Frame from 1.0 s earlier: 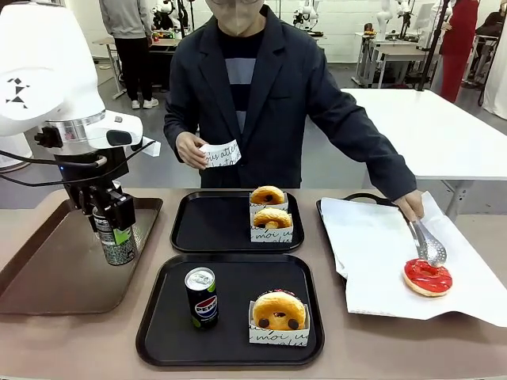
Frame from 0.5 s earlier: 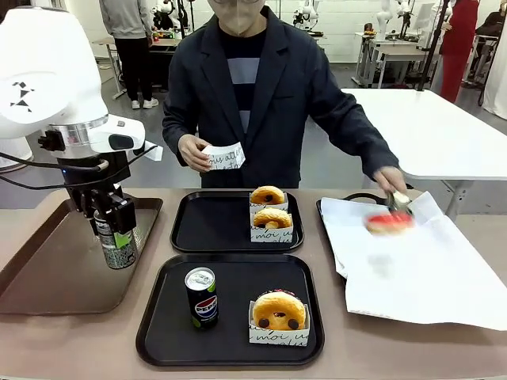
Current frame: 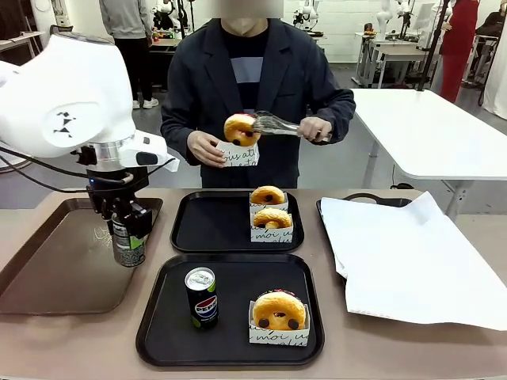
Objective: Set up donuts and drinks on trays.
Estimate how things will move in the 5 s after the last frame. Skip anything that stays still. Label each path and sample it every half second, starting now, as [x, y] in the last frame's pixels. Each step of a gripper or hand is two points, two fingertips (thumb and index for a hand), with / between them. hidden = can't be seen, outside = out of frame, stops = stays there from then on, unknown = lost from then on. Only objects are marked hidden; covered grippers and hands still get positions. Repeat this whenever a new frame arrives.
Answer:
black Pepsi can: [128, 239] [147, 230] [148, 235] [146, 238] [111, 236] [149, 227] [182, 220] [199, 222] stops
red glazed donut: [242, 130] [235, 150] [261, 216] [275, 269] stops
white printed paper box: [237, 154] [238, 160] [263, 232] [274, 278] stops
metal tongs: [287, 127] [284, 131] [322, 125] [331, 125] [315, 127] [305, 130] [300, 132] [311, 135] [319, 140] stops
human hand on the left: [222, 142]/[223, 154] [223, 146]/[223, 159] [241, 214]/[243, 230] [247, 238]/[244, 261] [219, 163]/[217, 169] outside outside outside outside outside outside
human hand on the right: [300, 127]/[302, 135] [299, 131]/[297, 139] [326, 135]/[327, 144] [325, 131]/[331, 140] [311, 139]/[317, 150] [303, 142]/[308, 152] [299, 146]/[303, 155] [311, 151]/[314, 160] [319, 155]/[322, 164] stops
robot's left gripper: [135, 246]/[117, 234] [155, 237]/[136, 227] [157, 240]/[138, 230] [157, 245]/[138, 235] [105, 246]/[90, 228] [144, 244]/[128, 230] [191, 223]/[173, 215] [207, 226]/[189, 219] [208, 228]/[187, 220] [211, 222]/[183, 211] [201, 206]/[170, 192]

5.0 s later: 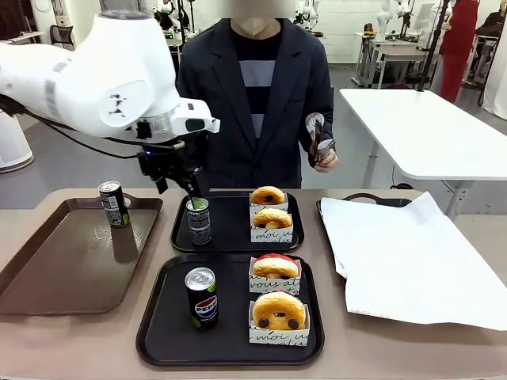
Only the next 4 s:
metal tongs: [319, 140] [316, 141] [312, 141] [310, 142] [307, 141] stops
human hand on the right: [318, 155]/[320, 164] [315, 155]/[317, 164] [312, 155]/[314, 164] [310, 156]/[313, 165] stops
robot's left gripper: [201, 206]/[170, 192] [159, 224]/[126, 206] [142, 231]/[108, 214] [145, 230]/[111, 212] [149, 219]/[116, 207] [96, 131]/[80, 159] [42, 169]/[36, 202] [24, 187]/[16, 220] [27, 188]/[19, 220]

